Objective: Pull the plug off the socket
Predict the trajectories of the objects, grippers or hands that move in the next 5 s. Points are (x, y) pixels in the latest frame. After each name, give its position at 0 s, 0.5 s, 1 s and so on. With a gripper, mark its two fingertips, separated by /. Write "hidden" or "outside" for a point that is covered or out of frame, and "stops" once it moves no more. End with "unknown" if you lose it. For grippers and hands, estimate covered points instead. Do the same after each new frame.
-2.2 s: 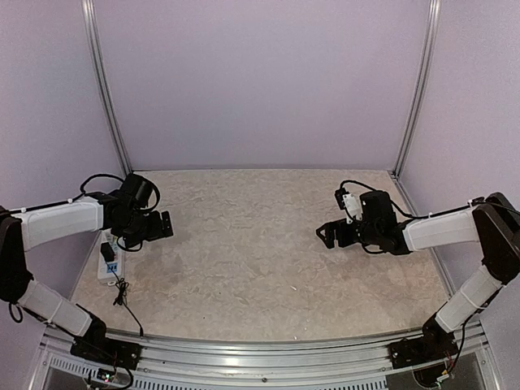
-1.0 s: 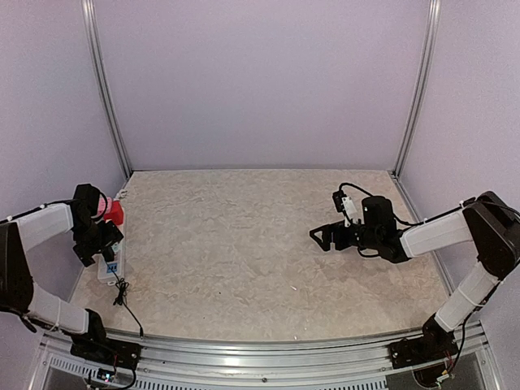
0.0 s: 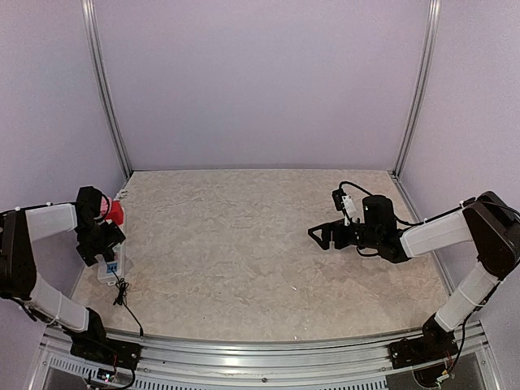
white power strip: (113, 248) (115, 247) (118, 245) (137, 235) (215, 229) (260, 246) (279, 267) (280, 281) stops
black adapter with cord: (107, 252) (112, 250) (118, 248) (140, 240) (212, 234) (241, 252) (250, 270) (249, 277) stops
white square plug: hidden hidden hidden hidden hidden hidden (285, 254) (285, 269) stops
red cube socket: (113, 214) (112, 214) (111, 214) hidden (245, 193) (281, 217) (311, 246) (315, 265) stops
pink square plug: (103, 204) hidden hidden (124, 196) (216, 183) (278, 203) (309, 229) (314, 247) stops
robot's left gripper: (96, 260)/(119, 242) (98, 262)/(121, 245) (112, 264)/(134, 251) (128, 256)/(151, 248) (204, 240)/(229, 241) (243, 251)/(263, 264) (253, 268)/(265, 289) (251, 272)/(260, 300) (253, 231)/(265, 264) (244, 250)/(254, 279) (247, 255)/(255, 281)
robot's right gripper: (308, 232)/(329, 226) (308, 230)/(328, 224) (307, 229)/(328, 224) (307, 228)/(328, 223) (310, 224)/(331, 218) (319, 216)/(340, 210) (323, 216)/(344, 209) (323, 221)/(342, 213) (325, 215)/(342, 203) (301, 240)/(318, 222) (312, 250)/(335, 235)

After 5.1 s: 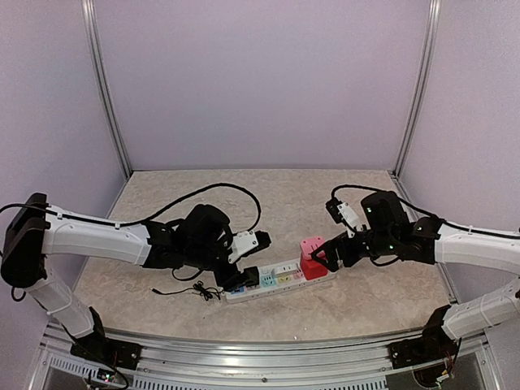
white power strip: (280, 281) (280, 280) (280, 279) (279, 277) (277, 276) (276, 275) (273, 274) stops
black adapter with cord: (249, 277) (251, 277) (252, 276) (252, 275) (251, 275) (249, 274) (247, 272) (244, 270) (246, 267) (249, 264) (252, 261)
white square plug: (285, 269) (286, 268) (286, 268) (285, 266) (283, 265) (281, 263) (279, 262) stops
red cube socket: (314, 265) (314, 263) (314, 262) (312, 260) (310, 257) (308, 256) (305, 255) stops
pink square plug: (314, 247) (313, 246) (313, 245) (311, 243) (309, 241) (307, 240) (304, 238) stops
robot's left gripper: (248, 256)/(257, 281) (252, 257)/(260, 280) (254, 258)/(262, 279) (252, 261)/(261, 279) (254, 269)/(258, 277) (253, 268)/(257, 276) (251, 266)/(255, 273) (249, 263)/(253, 269) (250, 265)/(254, 272) (250, 265)/(254, 272) (256, 255)/(260, 262)
robot's right gripper: (312, 256)/(335, 242) (306, 268)/(333, 254) (306, 270)/(329, 258) (304, 264)/(323, 255) (302, 262)/(321, 253) (301, 262)/(319, 253) (298, 260)/(316, 251) stops

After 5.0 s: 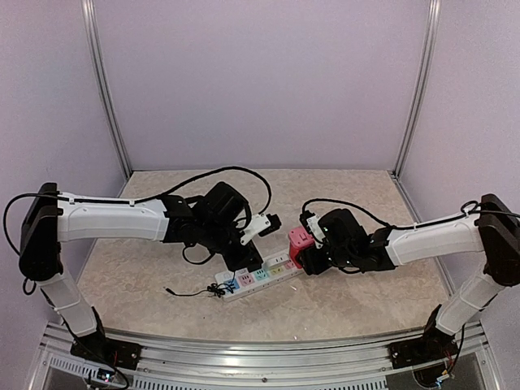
black adapter with cord: (252, 261) (213, 232) (174, 203) (173, 198) (187, 202) stops
robot's left gripper: (256, 255)/(260, 262) (210, 209)/(216, 212) (164, 189)/(170, 187) (166, 192)/(172, 188) (167, 197)/(176, 190) (194, 173)/(214, 175) (257, 227)/(268, 244) (278, 251)/(285, 267) (276, 257)/(280, 265) (276, 257)/(278, 261) (275, 255)/(277, 259)

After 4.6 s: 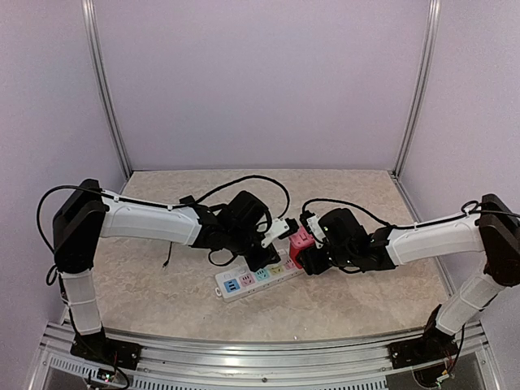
white square plug: (276, 258) (275, 255) (270, 239) (260, 225) (253, 210) (242, 198) (244, 193) (252, 201) (255, 203) (255, 202) (264, 205)
robot's left gripper: (276, 256)/(279, 261) (274, 254)/(277, 258) (273, 233)/(276, 237) (259, 221)/(262, 224) (251, 207)/(254, 209) (238, 195)/(242, 197) (236, 185)/(239, 186) (250, 198)/(253, 199) (251, 198)/(254, 200) (252, 198)/(254, 200) (261, 201)/(264, 203)
robot's right gripper: (296, 259)/(314, 250) (296, 258)/(314, 249) (296, 258)/(314, 249) (296, 258)/(314, 249) (293, 260)/(316, 247) (286, 236)/(312, 222) (267, 215)/(278, 210) (260, 212)/(265, 211) stops

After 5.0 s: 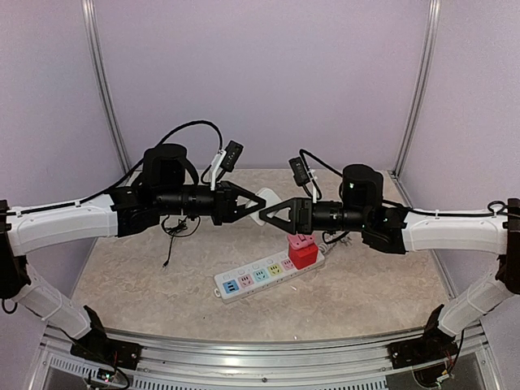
white square plug: (265, 206) (265, 206) (265, 206) (266, 205) (265, 204) (265, 205) (267, 208) (255, 200) (224, 181) (189, 198) (151, 213)
robot's left gripper: (262, 201)/(264, 203) (261, 200)/(263, 201) (263, 202)/(264, 203) (262, 199)/(263, 201) (257, 201)/(257, 203) (256, 201)/(256, 202) (258, 206)/(258, 207) (257, 205)/(257, 205) (213, 177)/(216, 177) (181, 197)/(185, 197) (144, 210)/(148, 210)
robot's right gripper: (260, 215)/(265, 214) (266, 215)/(268, 213) (267, 217)/(268, 216) (269, 215)/(269, 215) (269, 215)/(270, 214) (268, 214)/(268, 212) (265, 215)/(265, 214) (265, 215)/(267, 211) (291, 192)/(301, 190) (295, 207)/(307, 204) (296, 207)/(309, 204)

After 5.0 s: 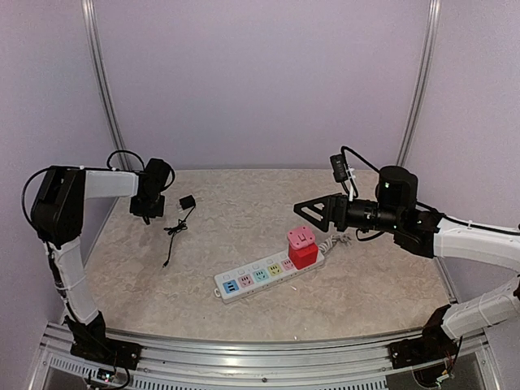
robot's left gripper: (143, 211)/(148, 212) (144, 214)/(154, 216) (175, 198)/(195, 202) (242, 198)/(253, 200) (279, 219)/(286, 220) (290, 224)/(296, 225) (293, 231)/(301, 231) (297, 236)/(301, 236) (303, 237)/(305, 238) (299, 241)/(302, 243) (299, 241)/(302, 243)
robot's right gripper: (296, 207)/(309, 204) (296, 209)/(309, 205) (298, 219)/(315, 215) (307, 243)/(326, 239) (310, 249)/(327, 248) (308, 250)/(325, 249) (308, 250)/(323, 249) (308, 251)/(321, 250) (306, 251)/(319, 250) (311, 247)/(326, 241) (304, 270)/(323, 254)

